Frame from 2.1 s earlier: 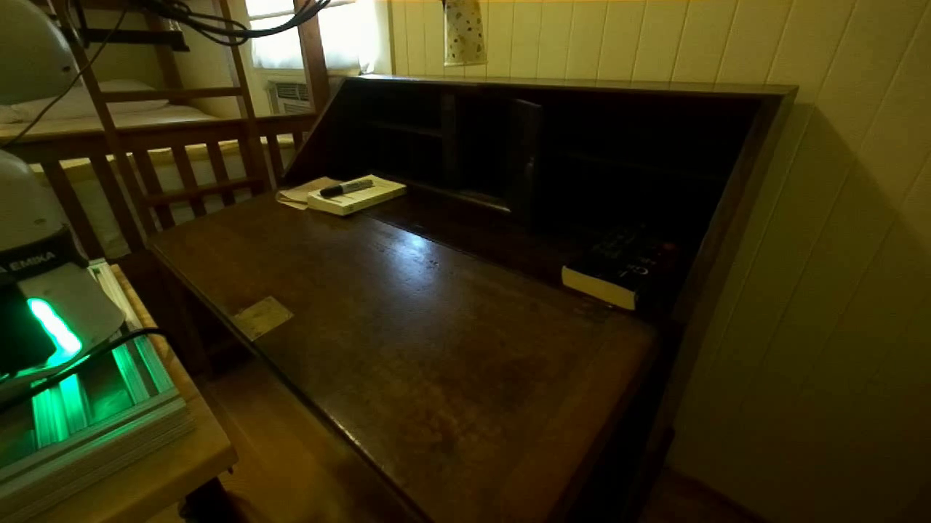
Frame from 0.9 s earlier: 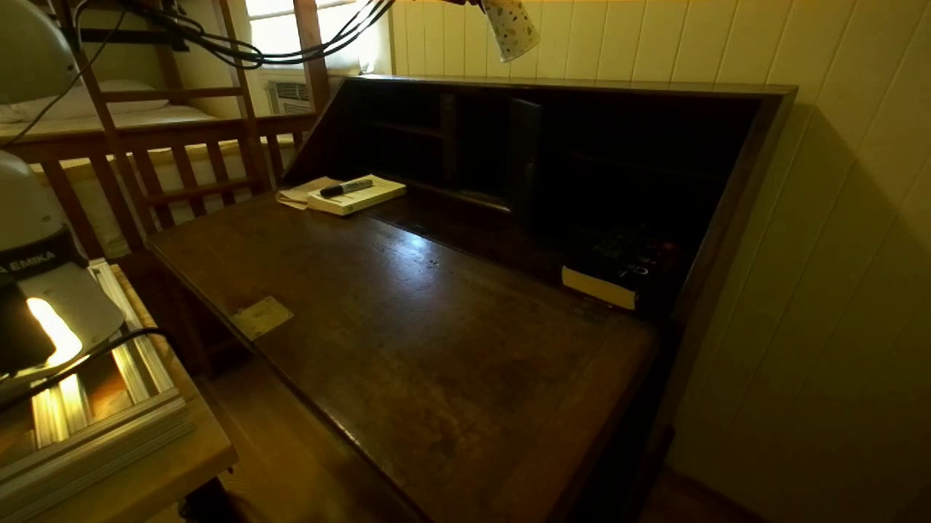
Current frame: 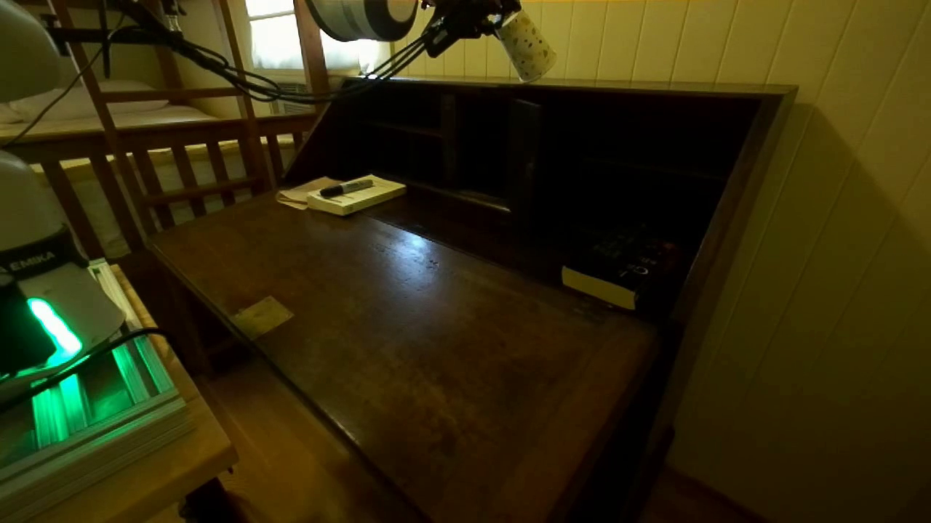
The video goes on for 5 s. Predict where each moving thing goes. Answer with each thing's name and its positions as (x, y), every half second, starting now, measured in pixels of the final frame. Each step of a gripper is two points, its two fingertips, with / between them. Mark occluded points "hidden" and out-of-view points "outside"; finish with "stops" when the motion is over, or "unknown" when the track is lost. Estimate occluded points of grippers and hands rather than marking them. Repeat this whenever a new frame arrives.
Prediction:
speckled paper cup: (525, 46) (527, 49) (551, 61) stops
gripper: (502, 34)/(501, 35) (503, 37)/(500, 39) (500, 52)/(480, 64) (500, 44)/(466, 60) (517, 34)/(479, 44) (538, 27)/(497, 32) (538, 29)/(497, 33) (545, 33)/(505, 35) (572, 22)/(531, 27) (574, 19)/(530, 19) (580, 22)/(534, 16)

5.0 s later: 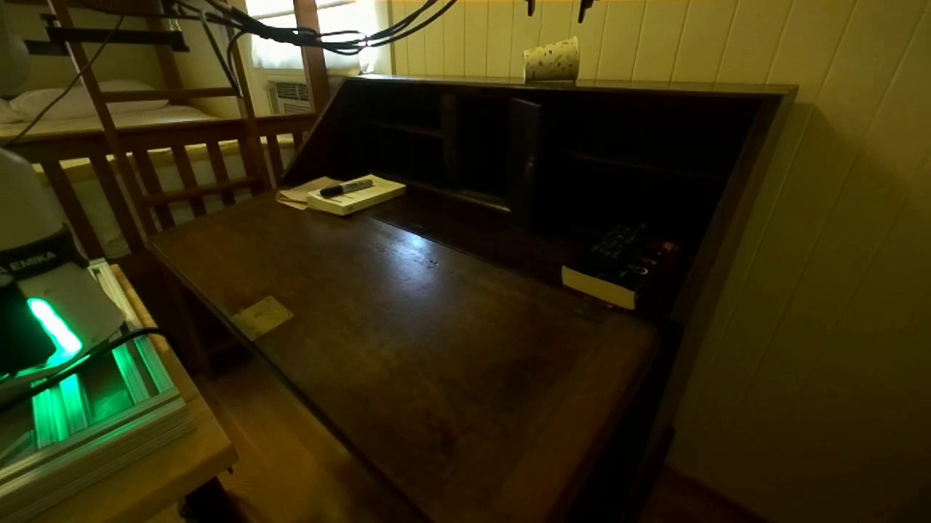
gripper: (580, 22)/(534, 16) (582, 25)/(537, 16) (581, 26)/(536, 17) (584, 38)/(539, 29) (581, 39)/(537, 30) (578, 41)/(535, 31) (585, 47)/(542, 39) (586, 48)/(545, 39) (582, 51)/(542, 41) (579, 56)/(540, 43) (573, 59)/(542, 48)

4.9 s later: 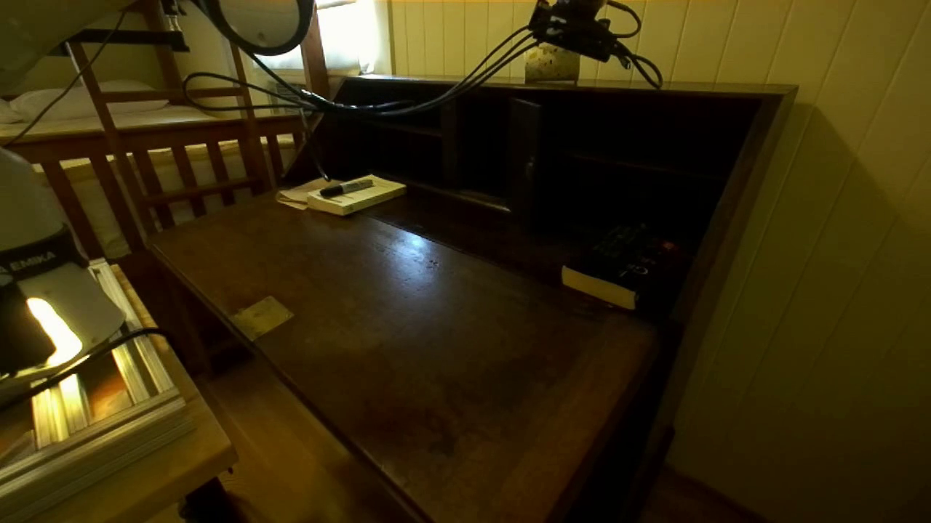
gripper: (576, 59)/(540, 47) (565, 51)/(548, 45) (559, 49)/(556, 48) (552, 45)/(548, 44) (554, 29)/(548, 30) (554, 34)/(548, 36) (555, 21)/(539, 26) outside/(533, 12) outside outside outside

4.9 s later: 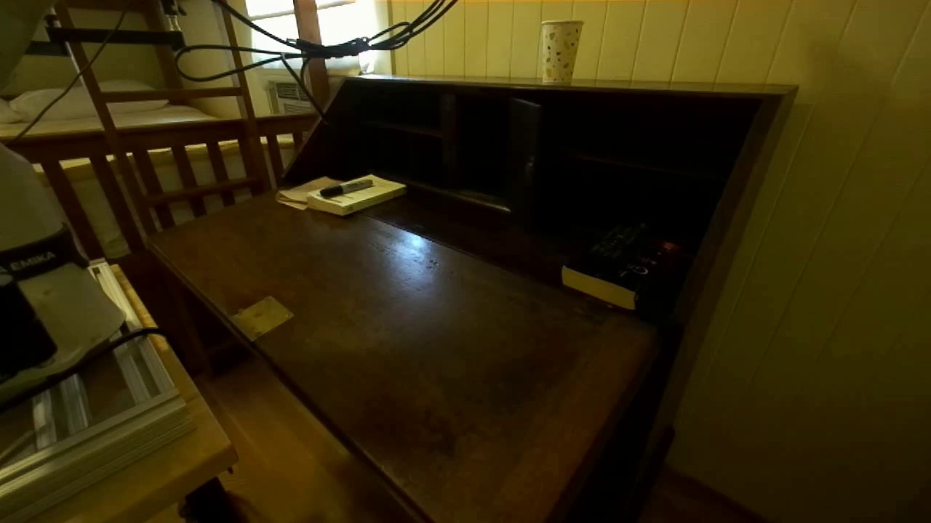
gripper: outside outside outside (548, 3)/outside (525, 4)/(482, 5) outside outside/(437, 1) outside/(440, 1) outside outside outside

